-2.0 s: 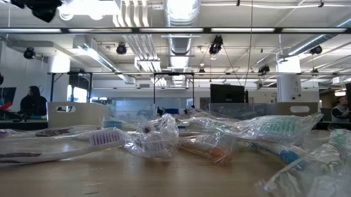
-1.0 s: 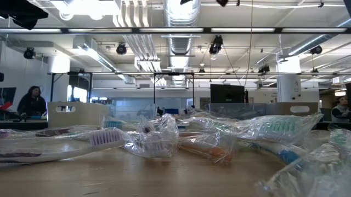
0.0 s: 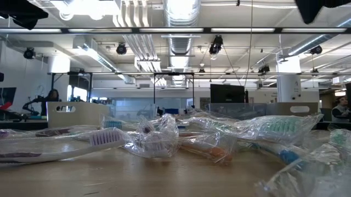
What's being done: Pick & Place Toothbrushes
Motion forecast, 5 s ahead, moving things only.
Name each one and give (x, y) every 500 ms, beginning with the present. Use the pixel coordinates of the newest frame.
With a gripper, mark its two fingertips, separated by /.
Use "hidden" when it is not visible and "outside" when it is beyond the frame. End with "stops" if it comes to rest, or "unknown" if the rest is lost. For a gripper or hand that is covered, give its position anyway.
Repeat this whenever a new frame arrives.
wrapped red and white toothbrush: (321, 140) (321, 140) (321, 140) (321, 140) (321, 140) (321, 140) (320, 105) (298, 56) (245, 22) (256, 48) (268, 71)
robot's right gripper: (309, 22)/(309, 22) (336, 49)/(329, 44) (324, 93)/(303, 84) (320, 136)/(300, 131) (325, 159)/(312, 158) (321, 156)/(317, 156) (310, 117)/(310, 117) (318, 33)/(318, 33) (257, 29)/(257, 29) (255, 56)/(254, 56) (277, 71)/(277, 71)

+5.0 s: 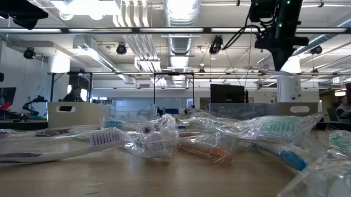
wrapped red and white toothbrush: (268, 71) (286, 82) (293, 92) (294, 98) (295, 104) (296, 111) hidden hidden hidden hidden hidden
robot's right gripper: (277, 71)/(277, 71) (291, 80)/(291, 80) (295, 90)/(295, 90) (294, 97)/(294, 97) (295, 103)/(295, 103) (296, 107)/(296, 106) (295, 107)/(296, 105) (293, 105)/(296, 102) (275, 85)/(279, 82) (254, 60)/(256, 59) (247, 42)/(248, 42)

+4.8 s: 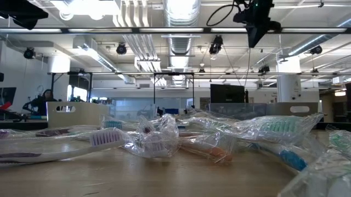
wrapped dark purple toothbrush: (157, 128) (157, 128) (157, 128) (157, 128) (157, 128) (157, 128) (157, 128) (157, 128) (158, 128) (158, 127) (155, 112)
wrapped lilac-bristled toothbrush: (149, 144) (149, 144) (149, 144) (149, 144) (149, 144) (149, 144) (149, 144) (149, 144) (146, 144) (140, 144) (137, 144)
robot's right gripper: (251, 49)/(252, 49) (243, 29)/(243, 30) (231, 5)/(232, 5) outside (168, 6)/(169, 6) (158, 44)/(159, 44) (156, 81)/(174, 85) (150, 107)/(175, 111) (155, 133)/(174, 136) (161, 135)/(164, 135) (154, 116)/(156, 117)

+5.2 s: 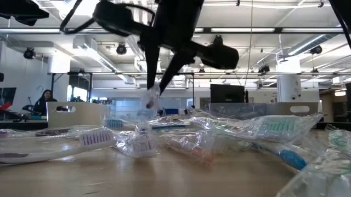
wrapped dark purple toothbrush: (152, 97) (182, 57) (209, 43) (235, 49) (245, 66) (244, 82) (243, 93) (242, 104) (241, 114) stops
robot's right gripper: (151, 98)/(154, 99) (177, 63)/(178, 63) (206, 46)/(208, 46) (233, 46)/(234, 46) (246, 71)/(246, 71) (245, 84)/(245, 84) (244, 95)/(244, 95) (239, 104)/(239, 104) (240, 114)/(240, 113) (239, 115)/(239, 115) (239, 112)/(239, 111)

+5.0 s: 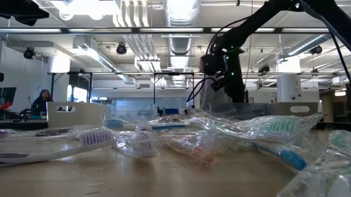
robot's left gripper: (54, 19)/(49, 17) (54, 19)/(49, 17) (54, 19)/(49, 17) (54, 19)/(49, 17) (54, 19)/(49, 17) (54, 19)/(49, 17) (54, 19)/(49, 17) (54, 19)/(49, 17) (55, 20)/(50, 18) outside outside
robot's right gripper: (239, 112)/(239, 111) (230, 84)/(232, 84) (225, 35)/(225, 36) (237, 1)/(237, 1) (259, 4)/(259, 4) (288, 19)/(288, 19) (305, 20)/(305, 20) (312, 15)/(312, 15) stops

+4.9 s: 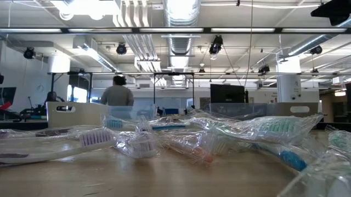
wrapped green and white toothbrush: (94, 136) (94, 136) (94, 136) (94, 136) (94, 136) (95, 136) (96, 136) (97, 137) (105, 104) (145, 51) (159, 48)
wrapped lilac-bristled toothbrush: (137, 144) (137, 144) (137, 144) (137, 144) (137, 144) (132, 144) (126, 143) (119, 143) (115, 142) stops
robot's left gripper: outside outside (96, 45)/(86, 40) (85, 77)/(69, 71) (93, 108)/(76, 104) (97, 141)/(81, 141) (100, 145)/(91, 145) (91, 142)/(86, 142) (87, 108)/(83, 108) (132, 46)/(132, 46) (153, 48)/(153, 48)

